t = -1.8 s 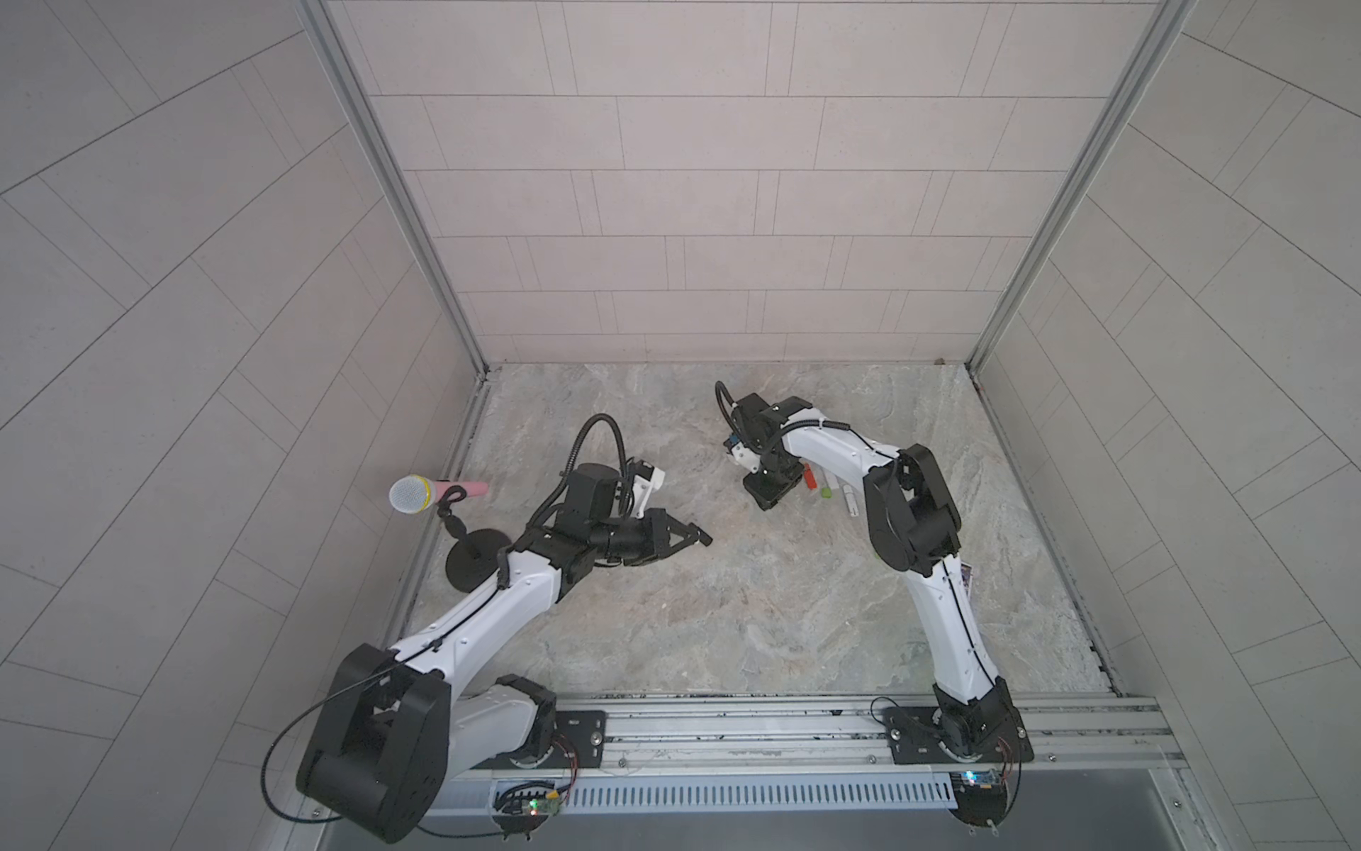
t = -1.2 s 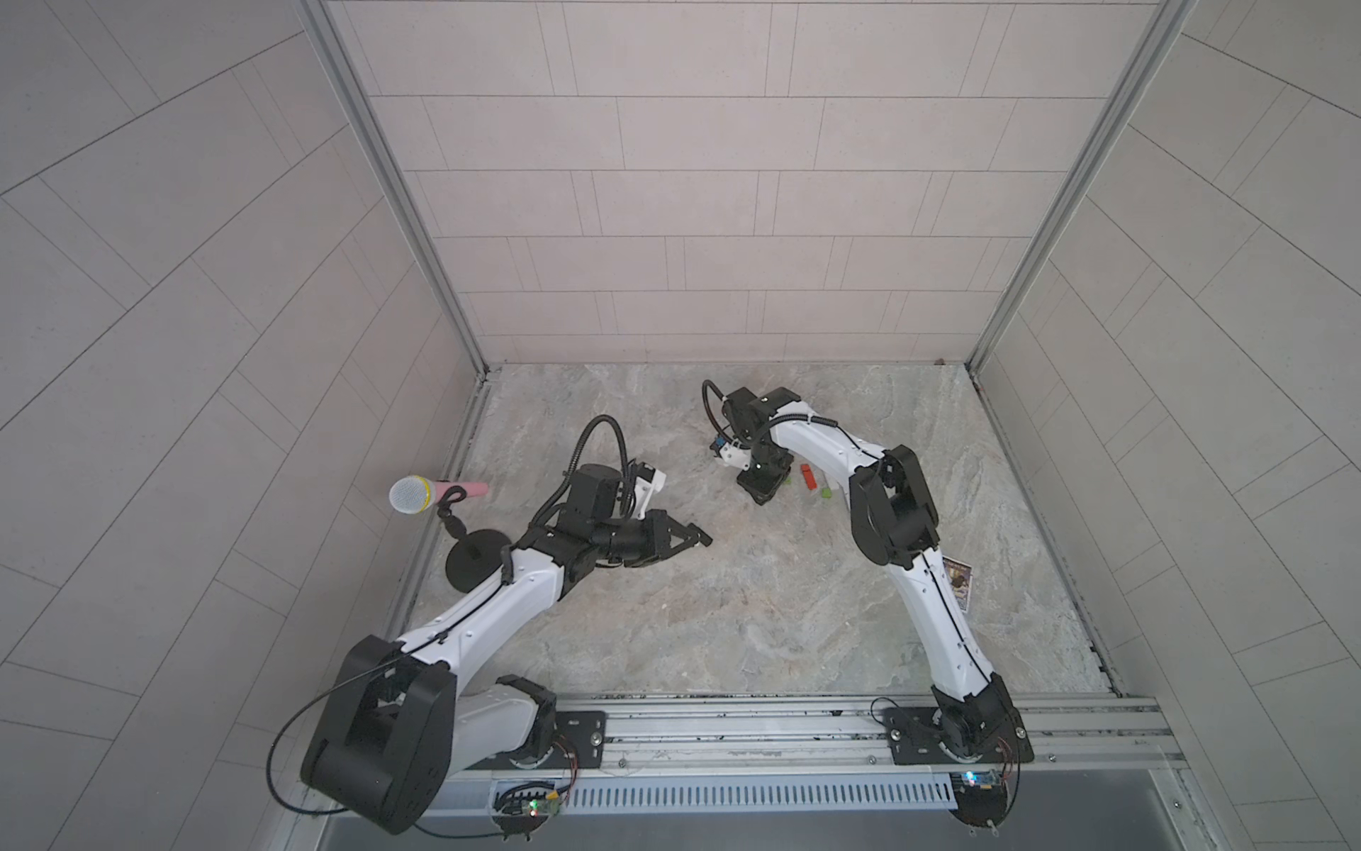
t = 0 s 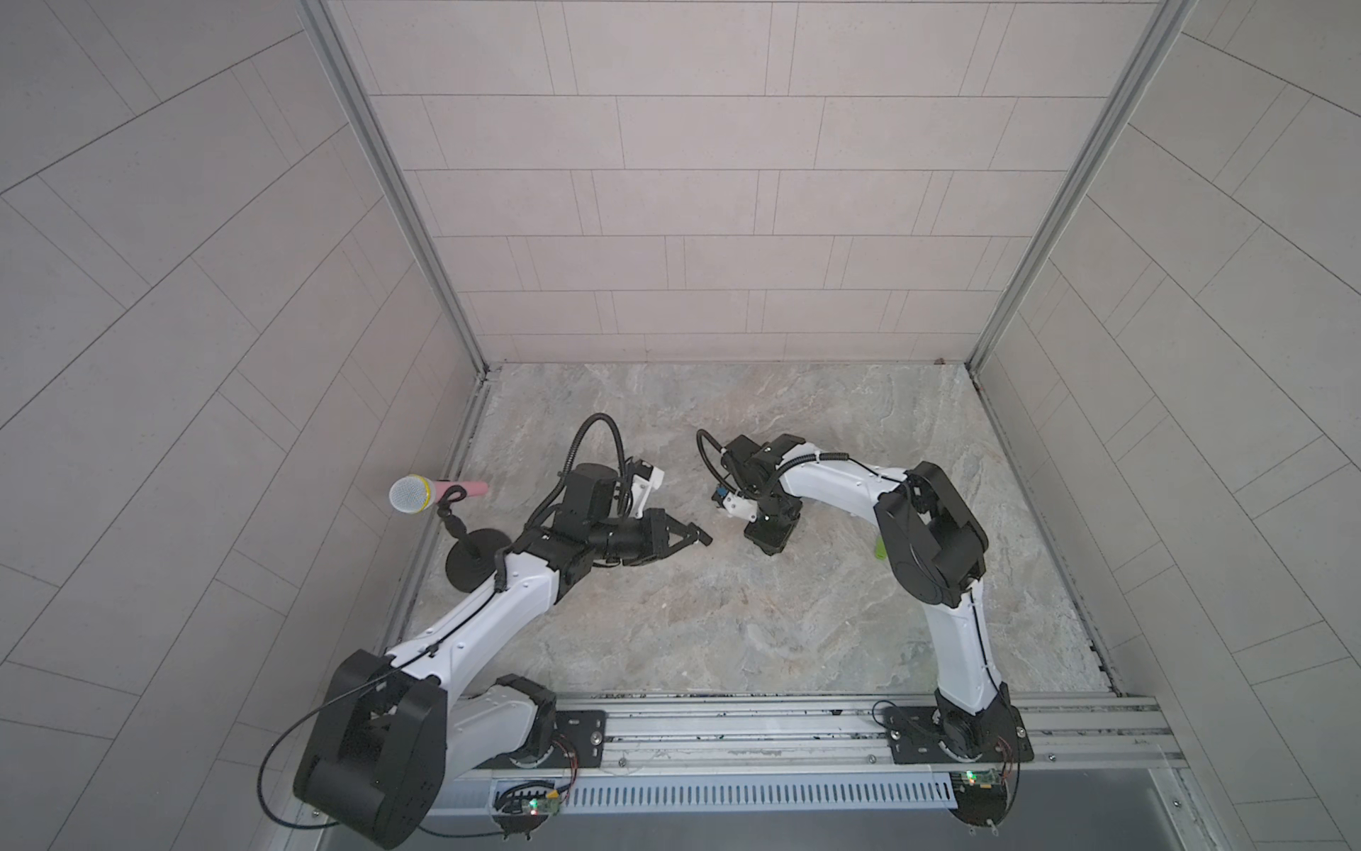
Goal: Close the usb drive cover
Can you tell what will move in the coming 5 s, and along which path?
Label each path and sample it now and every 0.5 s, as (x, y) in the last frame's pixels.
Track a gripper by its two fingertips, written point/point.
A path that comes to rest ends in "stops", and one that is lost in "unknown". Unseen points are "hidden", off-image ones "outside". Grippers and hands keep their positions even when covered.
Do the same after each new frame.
left gripper: (698, 532)/(698, 538) (698, 532)/(698, 538) (700, 535)/(700, 541) (705, 535)/(705, 540) (710, 537)/(710, 541) (715, 538)/(715, 545) (717, 538)/(717, 547) (719, 538)/(719, 549) (723, 545)/(721, 553) (725, 532)/(723, 543) (706, 528)/(701, 544)
right gripper: (763, 551)/(772, 553) (761, 547)/(770, 551) (763, 535)/(765, 540) (755, 539)/(753, 545) (736, 546)/(734, 554) (729, 547)/(727, 555) (734, 551)/(732, 557) (734, 551)/(732, 560) (736, 553)/(732, 562) (738, 549)/(734, 557) (761, 523)/(761, 536)

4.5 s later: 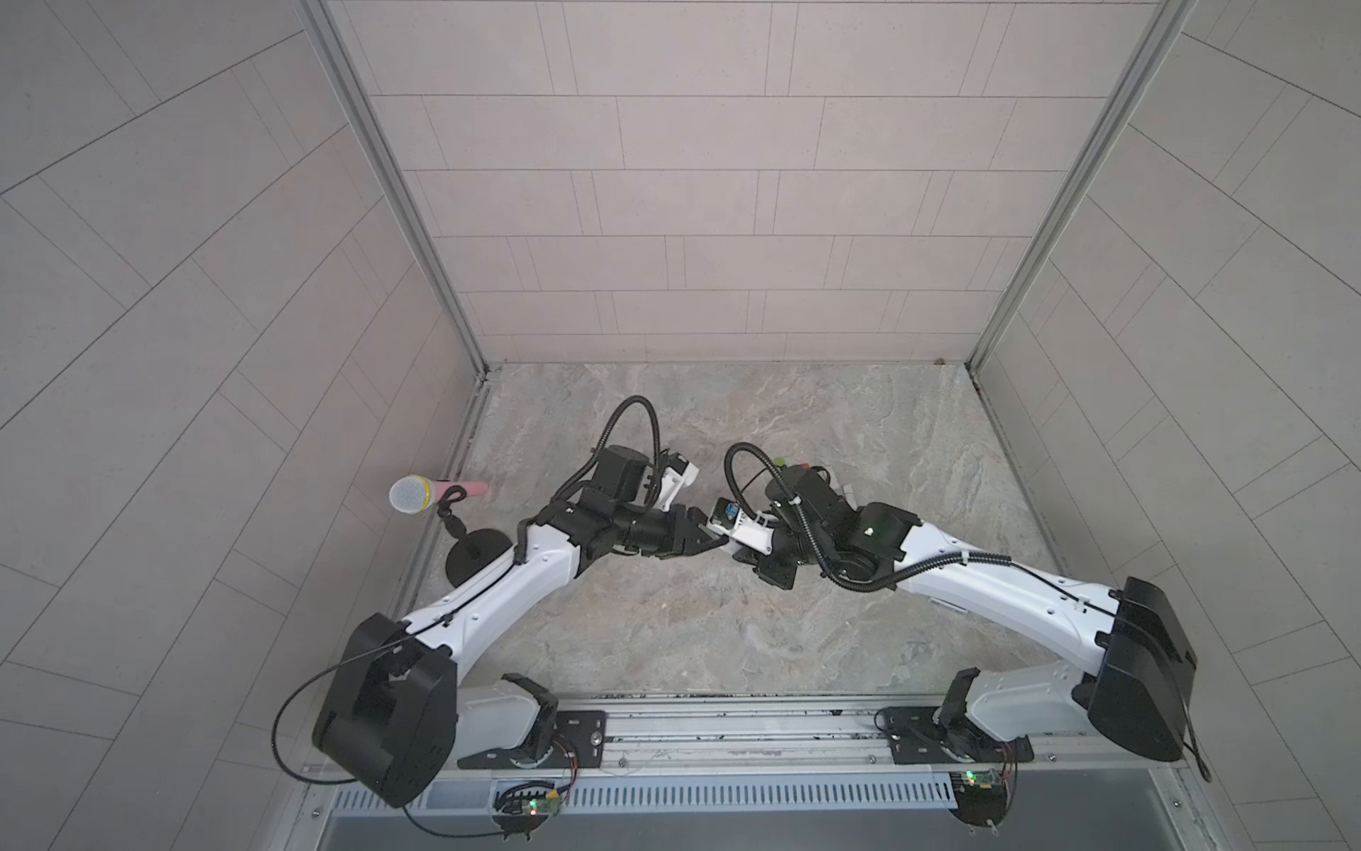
left gripper: (725, 532)/(723, 543) (706, 528)/(701, 544) (687, 525)/(679, 545) (668, 521)/(657, 547) (674, 523)/(663, 547) stops
right gripper: (738, 549)/(734, 557) (761, 523)/(761, 536) (783, 498)/(788, 515) (806, 472)/(814, 494) (811, 473)/(819, 497) (807, 474)/(817, 497) (805, 473)/(814, 495) (804, 495)/(812, 517) (804, 535)/(812, 557) (796, 547)/(807, 573) (807, 555)/(814, 574)

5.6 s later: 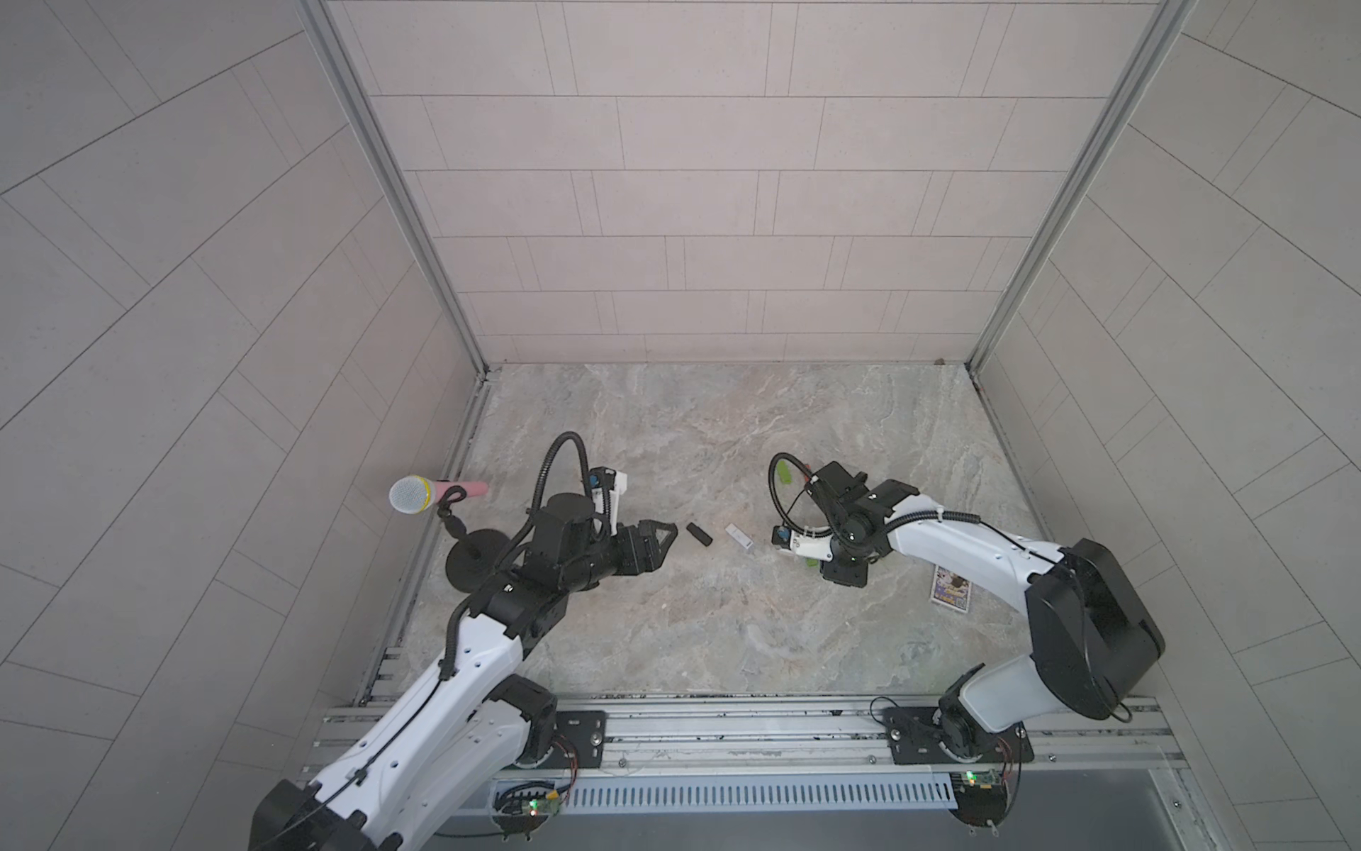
green usb drive: hidden (880, 545) (880, 545) (880, 545) (880, 545) (860, 546) (780, 551) hidden hidden hidden (880, 545)
left gripper: (678, 528)/(666, 553) (676, 528)/(663, 553) (676, 528)/(663, 553) (678, 528)/(665, 553) (679, 528)/(666, 553) (683, 529)/(671, 553) (701, 537)/(693, 553) (738, 541)/(734, 550) (754, 541)/(752, 548) stops
right gripper: (823, 566)/(825, 577) (810, 560)/(819, 572) (806, 557)/(814, 570) (807, 557)/(814, 569) (807, 557)/(814, 569) (800, 556)/(803, 568) (779, 550)/(777, 559) (763, 548)/(761, 555) (756, 547)/(754, 553) (765, 538)/(783, 561) (853, 499)/(861, 526)

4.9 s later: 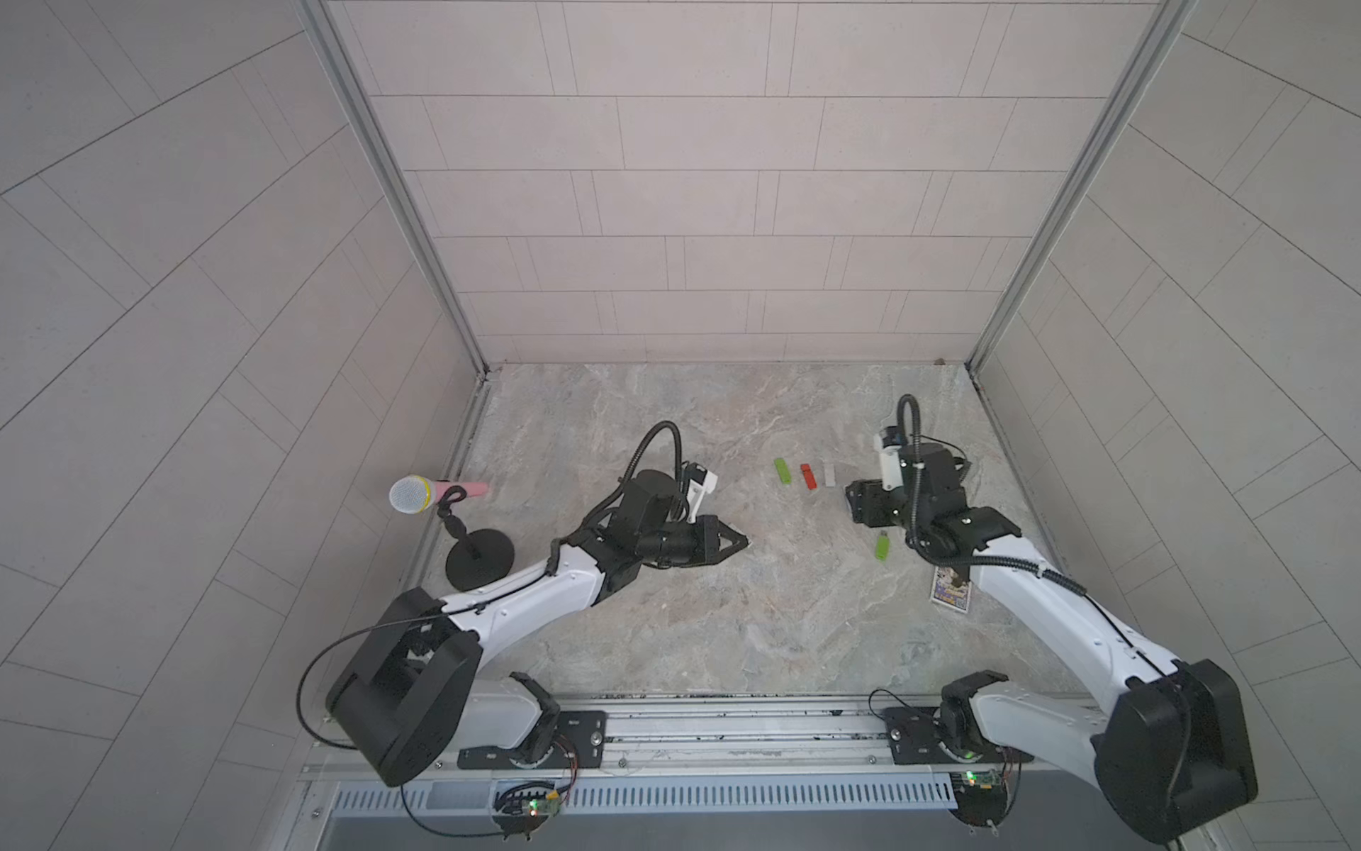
green usb drive: (880, 545) (880, 545) (880, 545) (863, 560) (845, 575) (838, 581) (838, 581) hidden hidden (789, 547) hidden
left gripper: (749, 538)/(749, 545) (740, 536)/(740, 543) (740, 538)/(740, 545) (740, 533)/(740, 539) (740, 528)/(740, 534) (738, 524)/(738, 531) (734, 523)/(734, 529) (730, 522)/(730, 526) (722, 528)/(722, 533) stops
right gripper: (846, 491)/(855, 521) (880, 528)/(887, 545) (872, 543)/(893, 551) (854, 559)/(873, 563) (836, 576)/(852, 574) (829, 583)/(844, 579) (827, 577)/(840, 575) (820, 562)/(829, 566) (812, 549)/(819, 555) (795, 546)/(792, 555) (780, 551)/(775, 560)

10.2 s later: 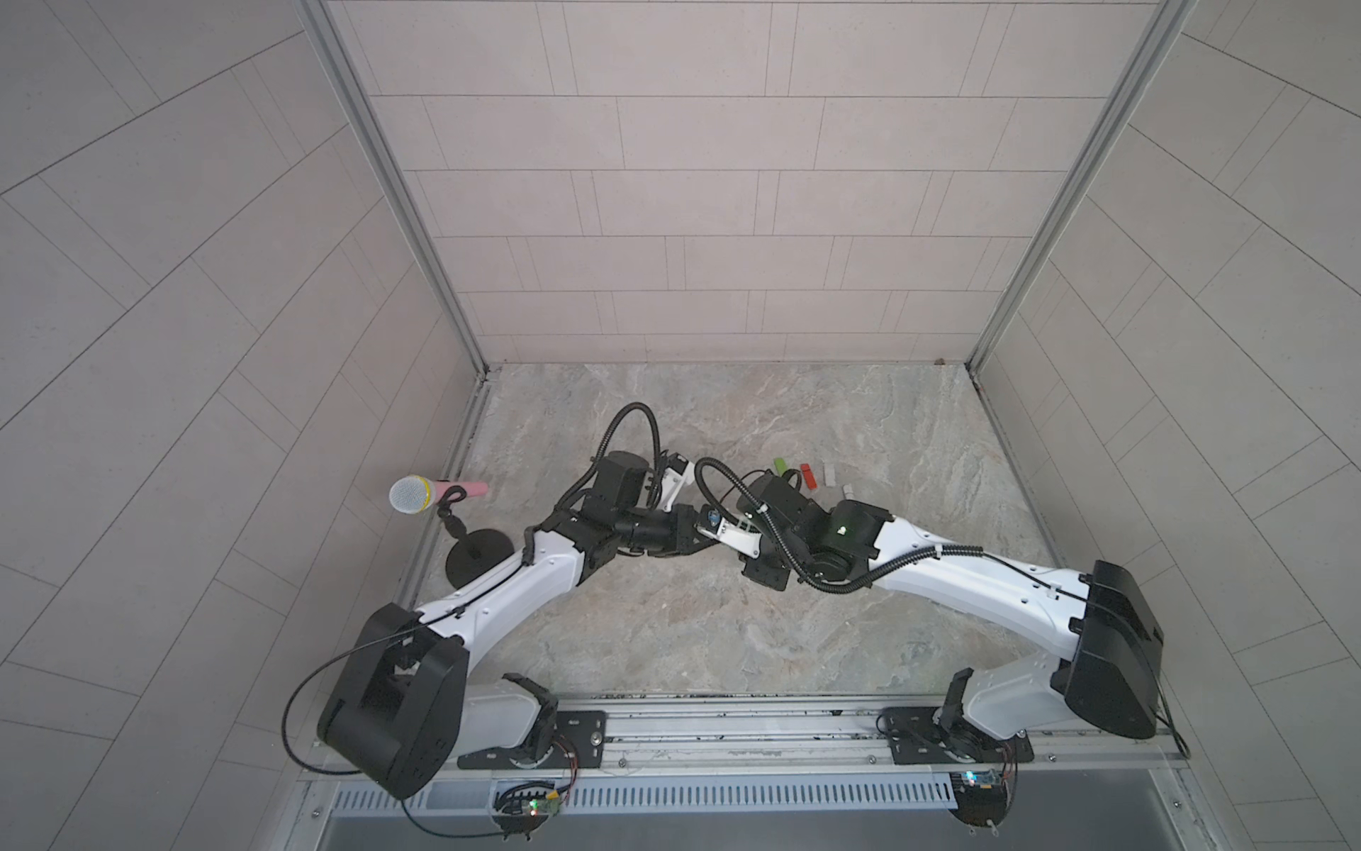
right gripper: (746, 564)/(742, 572) (746, 567)/(742, 575) (750, 568)/(746, 577) (753, 568)/(749, 577) (753, 568)/(749, 577) (755, 568)/(750, 577) (761, 571)/(757, 580) (770, 555)/(778, 570) (766, 564)/(780, 583) (766, 566)/(780, 585) (764, 561)/(772, 577)

